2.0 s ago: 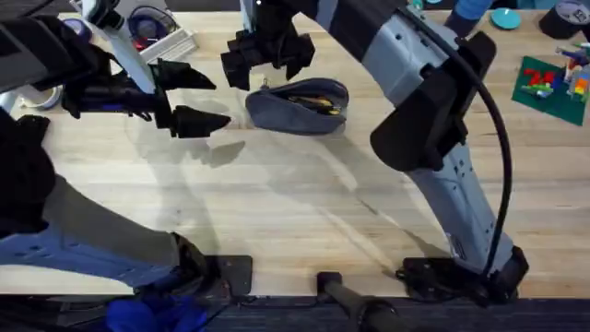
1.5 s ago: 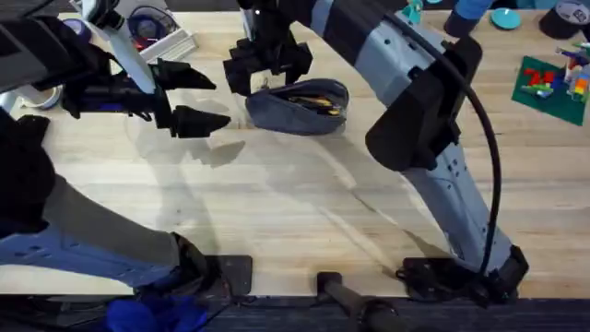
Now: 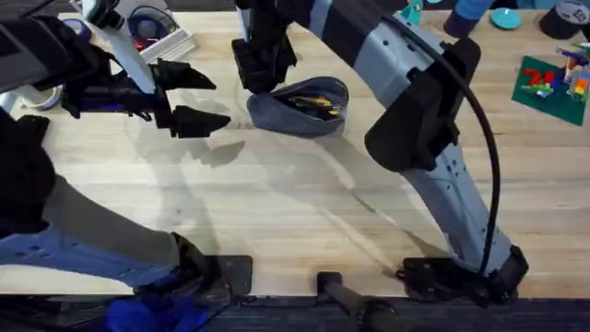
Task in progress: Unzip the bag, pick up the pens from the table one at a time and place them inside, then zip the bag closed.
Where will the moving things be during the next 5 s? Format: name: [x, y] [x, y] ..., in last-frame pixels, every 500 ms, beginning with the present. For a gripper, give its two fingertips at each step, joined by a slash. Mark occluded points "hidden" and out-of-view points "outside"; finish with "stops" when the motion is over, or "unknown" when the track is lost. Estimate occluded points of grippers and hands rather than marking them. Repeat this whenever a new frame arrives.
robot's left gripper: [216, 87]/[228, 114] [216, 87]/[228, 114] [215, 82]/[229, 110] [214, 76]/[228, 105] [217, 66]/[232, 98] [240, 69]/[251, 102] [256, 78]/[262, 105] [259, 90]/[259, 92] stops
robot's right gripper: [262, 89]/[262, 89] [262, 79]/[262, 79] [263, 80]/[263, 80] [264, 81]/[264, 81] [264, 81]/[264, 81] [264, 81]/[264, 81] [264, 81]/[264, 81] [264, 81]/[264, 81] [269, 85]/[269, 85] [287, 82]/[288, 82] [291, 80]/[292, 80]

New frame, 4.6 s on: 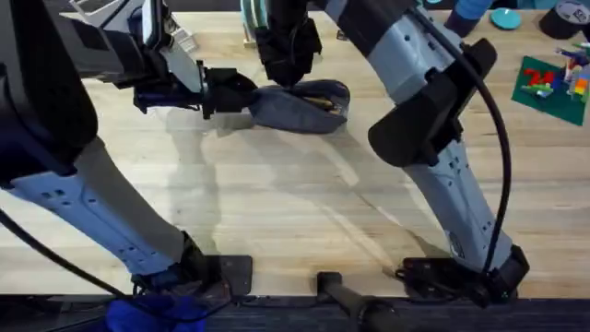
robot's right gripper: [290, 81]/[290, 81] [292, 79]/[292, 79] [293, 79]/[293, 79] [318, 86]/[319, 86] [348, 70]/[349, 70] [351, 82]/[351, 82] [367, 104]/[367, 104] [404, 119]/[404, 119] [404, 119]/[404, 119] [396, 117]/[411, 122] [382, 114]/[425, 126]

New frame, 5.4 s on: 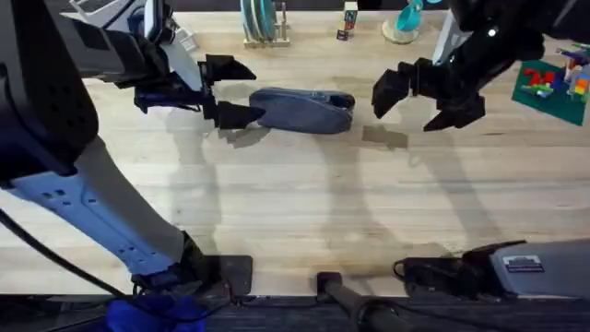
robot's left gripper: [256, 78]/[264, 106] [252, 77]/[261, 104] [238, 68]/[250, 85] [212, 41]/[235, 64] [199, 53]/[228, 81] [191, 56]/[226, 77] stops
robot's right gripper: [382, 114]/[425, 126] [383, 113]/[427, 124] [387, 96]/[432, 106] [383, 84]/[429, 95] [360, 74]/[399, 89] [355, 75]/[393, 88] [324, 81]/[357, 94] [314, 88]/[343, 103] [304, 90]/[332, 105] [299, 81]/[326, 101] [295, 75]/[322, 96]

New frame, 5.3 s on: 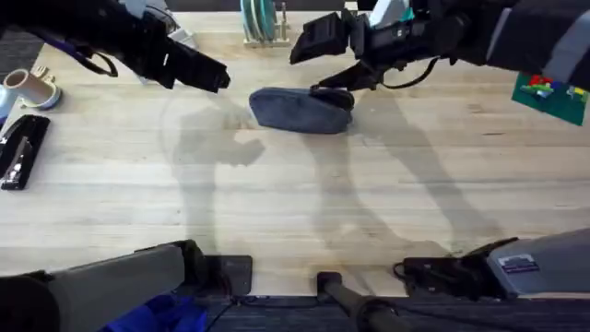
robot's left gripper: [190, 57]/[226, 77] [190, 57]/[226, 77] [190, 57]/[226, 77] [208, 47]/[233, 79] [239, 65]/[249, 94] [253, 70]/[258, 100] [259, 77]/[263, 102] [262, 87]/[262, 87] stops
robot's right gripper: [295, 59]/[321, 81] [293, 50]/[319, 72] [291, 40]/[317, 61] [300, 34]/[325, 56] [304, 36]/[329, 58] [305, 38]/[330, 60] [306, 40]/[331, 63] [309, 47]/[334, 69] [333, 46]/[366, 57] [355, 60]/[398, 53] [326, 68]/[367, 61]

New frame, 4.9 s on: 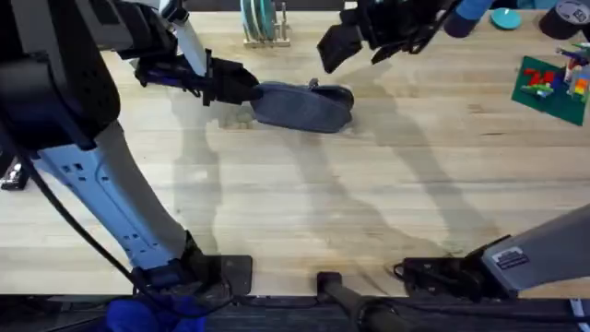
robot's right gripper: [331, 66]/[372, 58] [310, 60]/[352, 55] [306, 63]/[350, 61] [302, 57]/[348, 59] [295, 46]/[342, 51] [291, 63]/[334, 67] [290, 73]/[328, 77] [295, 79]/[329, 82] [299, 81]/[325, 84] [307, 82]/[316, 83] [312, 83]/[312, 83]

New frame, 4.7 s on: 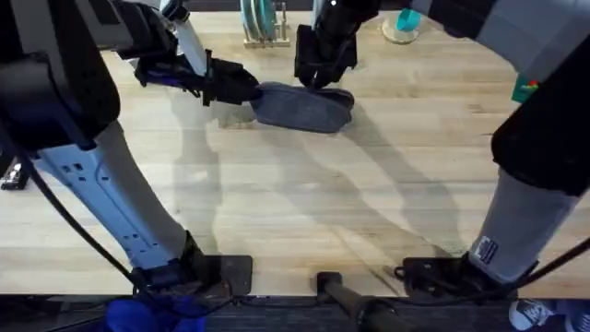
robot's right gripper: [311, 83]/[313, 83] [312, 83]/[312, 83] [311, 83]/[312, 83] [311, 81]/[311, 81] [313, 78]/[313, 78] [319, 81]/[319, 81] [331, 84]/[331, 84] [336, 93]/[336, 93] [344, 95]/[344, 95] [356, 98]/[357, 98] [363, 108]/[363, 108]

